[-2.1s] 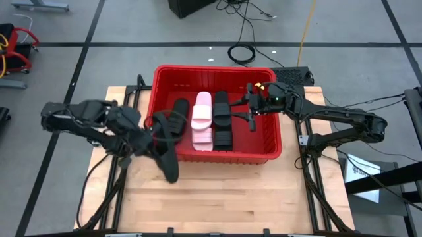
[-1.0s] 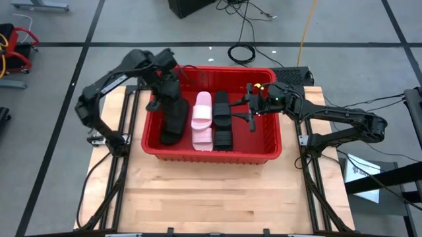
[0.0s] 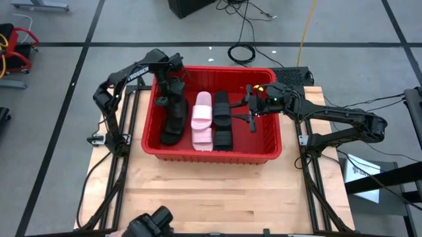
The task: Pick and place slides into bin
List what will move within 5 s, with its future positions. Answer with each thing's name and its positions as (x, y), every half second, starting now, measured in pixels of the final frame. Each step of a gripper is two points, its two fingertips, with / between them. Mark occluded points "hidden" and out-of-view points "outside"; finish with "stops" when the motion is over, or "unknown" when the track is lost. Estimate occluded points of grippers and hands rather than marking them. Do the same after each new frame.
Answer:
robot's left gripper: (173, 107)/(173, 107) (173, 107)/(173, 108) (171, 105)/(170, 109) (175, 95)/(174, 101) (180, 90)/(180, 97) (176, 101)/(175, 108) (178, 81)/(179, 88) (187, 69)/(189, 77) (192, 79)/(192, 88) (192, 92)/(193, 102) (190, 123)/(191, 133)
robot's right gripper: (229, 113)/(229, 106) (229, 113)/(229, 106) (229, 113)/(229, 106) (229, 113)/(229, 106) (230, 115)/(229, 107) (230, 115)/(230, 108) (230, 115)/(229, 108) (229, 112)/(229, 105) (228, 106)/(228, 99) (239, 106)/(239, 99) (240, 121)/(238, 113)

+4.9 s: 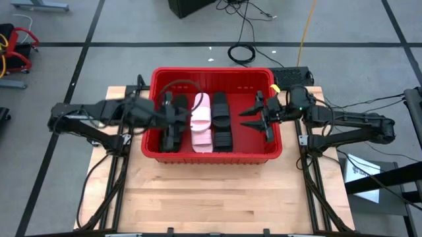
robot's left gripper: (192, 115)/(193, 125) (177, 130)/(177, 140) (166, 118)/(166, 128) (164, 116)/(163, 126) (155, 112)/(154, 122) (150, 116)/(149, 126) (146, 122)/(145, 131) (146, 122)/(145, 131) (147, 122)/(146, 132) (149, 120)/(149, 129) (151, 121)/(150, 130)
robot's right gripper: (241, 121)/(239, 113) (239, 128)/(238, 120) (249, 127)/(247, 119) (277, 125)/(274, 117) (289, 127)/(285, 119) (297, 131)/(292, 124) (310, 137)/(304, 130) (314, 138)/(308, 131) (298, 135)/(293, 127) (283, 130)/(280, 124) (270, 128)/(270, 123)

